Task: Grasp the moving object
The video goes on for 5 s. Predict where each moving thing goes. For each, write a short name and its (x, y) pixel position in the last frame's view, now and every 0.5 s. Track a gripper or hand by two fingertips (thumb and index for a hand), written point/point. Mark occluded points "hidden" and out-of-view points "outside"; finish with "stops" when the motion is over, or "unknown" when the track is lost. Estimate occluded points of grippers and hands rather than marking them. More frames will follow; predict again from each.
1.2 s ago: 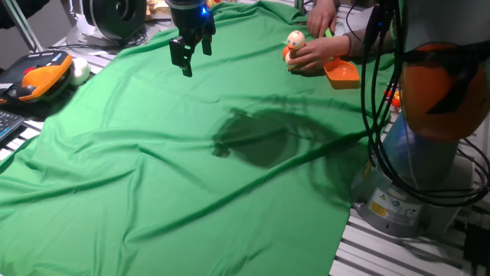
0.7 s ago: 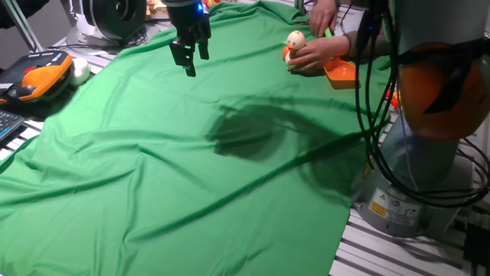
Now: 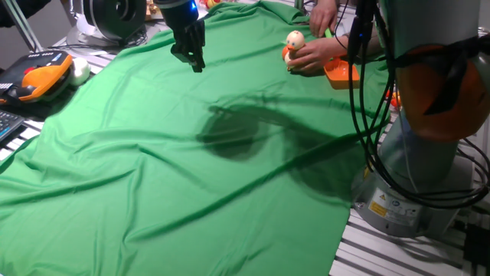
toy duck with orange wheels: (296, 52) (296, 52) (294, 53) (278, 65) (256, 84) (240, 101) (224, 118) (215, 121) (208, 117) (201, 118) (198, 118)
black robot gripper: (198, 72)/(203, 67) (198, 71)/(203, 66) (198, 71)/(202, 66) (198, 72)/(202, 67) (195, 79)/(201, 72) (193, 101)/(205, 83) (196, 115)/(211, 90) (198, 129)/(211, 109) (197, 134)/(206, 120) stops
human hand on the left: (301, 45)/(291, 54) (301, 44)/(292, 54) (302, 41)/(295, 56) (304, 40)/(301, 59) (305, 47)/(301, 52) (304, 49)/(300, 55) stops

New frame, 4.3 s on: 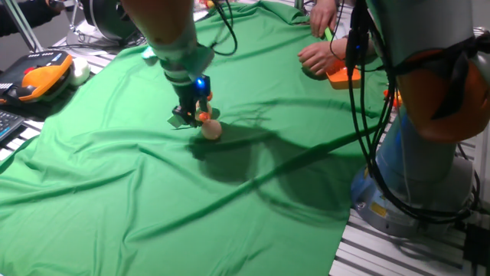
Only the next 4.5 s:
toy duck with orange wheels: (202, 117) (199, 118) (196, 119) (192, 122) (190, 122) (188, 123) (188, 123) (189, 116) (190, 103) (191, 90)
black robot gripper: (195, 127)/(205, 113) (197, 129)/(206, 115) (199, 131)/(206, 118) (196, 123)/(201, 115) (194, 124)/(199, 115) (189, 123)/(200, 113) (190, 131)/(200, 118) (193, 127)/(200, 114) (194, 113)/(200, 102) (195, 99)/(201, 89)

